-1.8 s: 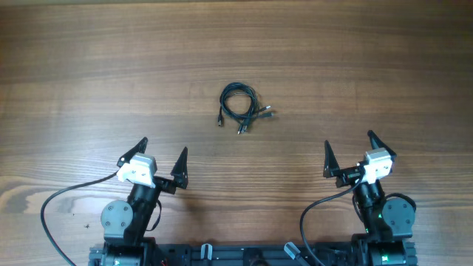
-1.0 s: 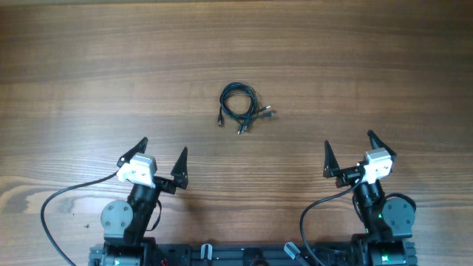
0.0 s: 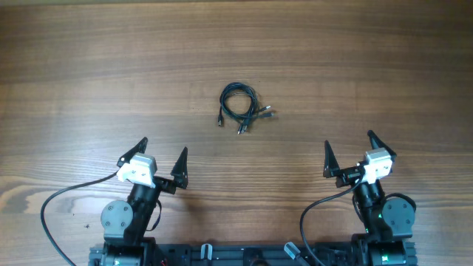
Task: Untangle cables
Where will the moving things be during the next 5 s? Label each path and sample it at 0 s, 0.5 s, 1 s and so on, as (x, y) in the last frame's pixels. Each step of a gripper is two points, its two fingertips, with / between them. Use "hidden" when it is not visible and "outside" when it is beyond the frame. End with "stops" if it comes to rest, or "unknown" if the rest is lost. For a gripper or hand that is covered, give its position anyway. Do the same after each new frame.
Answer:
robot's left gripper: (147, 139)/(184, 148) (147, 139)/(184, 148) (147, 139)/(184, 148) (147, 139)/(183, 147) (145, 136)/(182, 141) (145, 132)/(181, 131) (146, 149)/(182, 146) (145, 139)/(180, 133) (147, 128)/(182, 118) (156, 98)/(190, 88) (192, 100)/(221, 95)
robot's right gripper: (327, 141)/(367, 132) (327, 141)/(367, 132) (327, 141)/(367, 132) (327, 141)/(367, 132) (327, 141)/(367, 132) (328, 141)/(366, 133) (327, 146)/(363, 142) (329, 141)/(365, 142) (327, 130)/(363, 137) (320, 132)/(354, 138) (316, 131)/(348, 139)

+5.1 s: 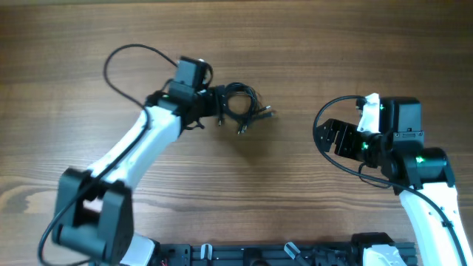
tangled black cables: (242, 108) (242, 108) (239, 113) (235, 119) (232, 127) (235, 127) (235, 127) (235, 127) (233, 125) (243, 122) (255, 123)
robot's left gripper: (197, 104)/(226, 100) (209, 107)/(225, 105) (217, 107)/(227, 105) (218, 115)/(218, 115) (206, 128)/(217, 127) (206, 110)/(228, 107) (206, 114)/(224, 112) (207, 118)/(223, 116) (211, 119)/(218, 118) (223, 122)/(223, 122) (234, 119)/(235, 119)
robot's right gripper: (316, 132)/(348, 141) (316, 134)/(347, 145) (316, 135)/(347, 147) (316, 135)/(347, 147) (316, 135)/(347, 147) (316, 135)/(347, 146) (316, 135)/(347, 146) (316, 135)/(347, 146) (316, 135)/(347, 146) (315, 128)/(346, 139) (293, 129)/(319, 136)

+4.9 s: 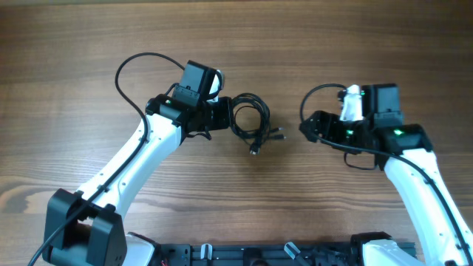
tangled black cables: (253, 121) (263, 131) (268, 137) (270, 135) (272, 133) (271, 131) (256, 132) (241, 133) (254, 136) (268, 140) (276, 142)
robot's left gripper: (232, 117)/(232, 117) (246, 125)/(246, 125) (251, 127)/(252, 127) (259, 125)/(259, 125) (264, 121)/(264, 121) (260, 116)/(260, 116) (222, 118)/(222, 118) (193, 115)/(193, 115) (202, 116)/(202, 116) (241, 116)/(241, 116) (256, 121)/(256, 121)
robot's right gripper: (300, 127)/(326, 136) (279, 128)/(304, 131) (280, 127)/(298, 129) (279, 130)/(294, 132) (281, 134)/(294, 136) (291, 138)/(292, 138) (321, 149)/(321, 149) (334, 154)/(335, 154) (292, 126)/(317, 135) (275, 128)/(294, 132) (278, 130)/(287, 132)

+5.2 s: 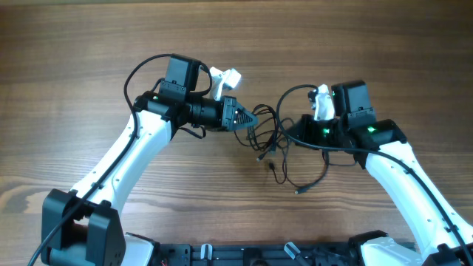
tangled black cables: (279, 143) (272, 139) (268, 139) stops
robot's left gripper: (256, 121)/(256, 121) (219, 123)/(219, 123) (187, 127)/(193, 124) (185, 130)/(200, 119) (222, 119)/(244, 117) (229, 115)/(248, 118) (224, 120)/(242, 123) (230, 125)/(246, 129) (229, 123)/(243, 126) (231, 123)/(240, 126) (227, 130)/(228, 130)
robot's right gripper: (289, 135)/(289, 135) (323, 151)/(324, 151) stops

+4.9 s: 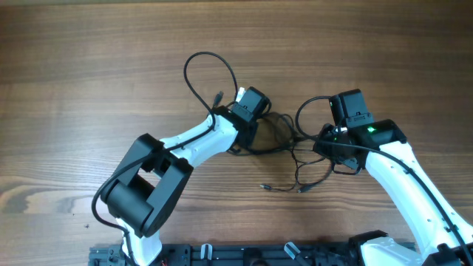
tangled black cables: (270, 140) (257, 141) (248, 141) (245, 140) (245, 140) (245, 140) (245, 140) (245, 140) (245, 140) (243, 139) (236, 136)
robot's left gripper: (236, 129)/(236, 129) (198, 127)/(198, 127) (164, 107)/(164, 107) (187, 115)/(198, 112) (209, 132)/(224, 131) (217, 134)/(235, 133) (251, 133)/(266, 131) (264, 136)/(278, 136) (275, 137)/(277, 138) (215, 143)/(215, 142) (154, 137)/(154, 137)
robot's right gripper: (326, 149)/(326, 149) (326, 150)/(327, 151) (326, 151)/(326, 151) (326, 151)/(326, 151) (321, 149)/(322, 149) (314, 145)/(315, 145) (302, 141)/(302, 142) (299, 141)/(299, 142) (299, 141)/(299, 142) (308, 140)/(308, 140) (349, 149)/(350, 150)

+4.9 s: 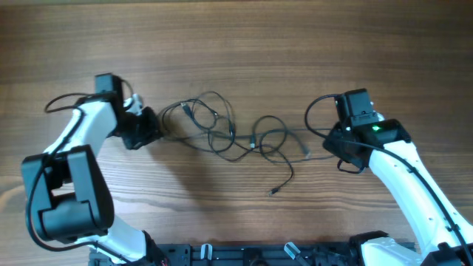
tangled black cables: (236, 136) (236, 136) (239, 135) (241, 133) (254, 127) (264, 126) stops
robot's left gripper: (162, 136)/(162, 136) (135, 143)/(135, 143) (137, 144)/(137, 144) (162, 139)/(162, 139) (167, 141)/(167, 141) stops
robot's right gripper: (342, 148)/(342, 148) (375, 154)/(375, 154) (345, 121)/(345, 121) (333, 107)/(333, 107) (390, 66)/(390, 67) (426, 74)/(427, 75) (393, 104)/(409, 110) (370, 113)/(394, 122) (365, 127)/(387, 139) (343, 152)/(360, 166) (343, 154)/(349, 162)

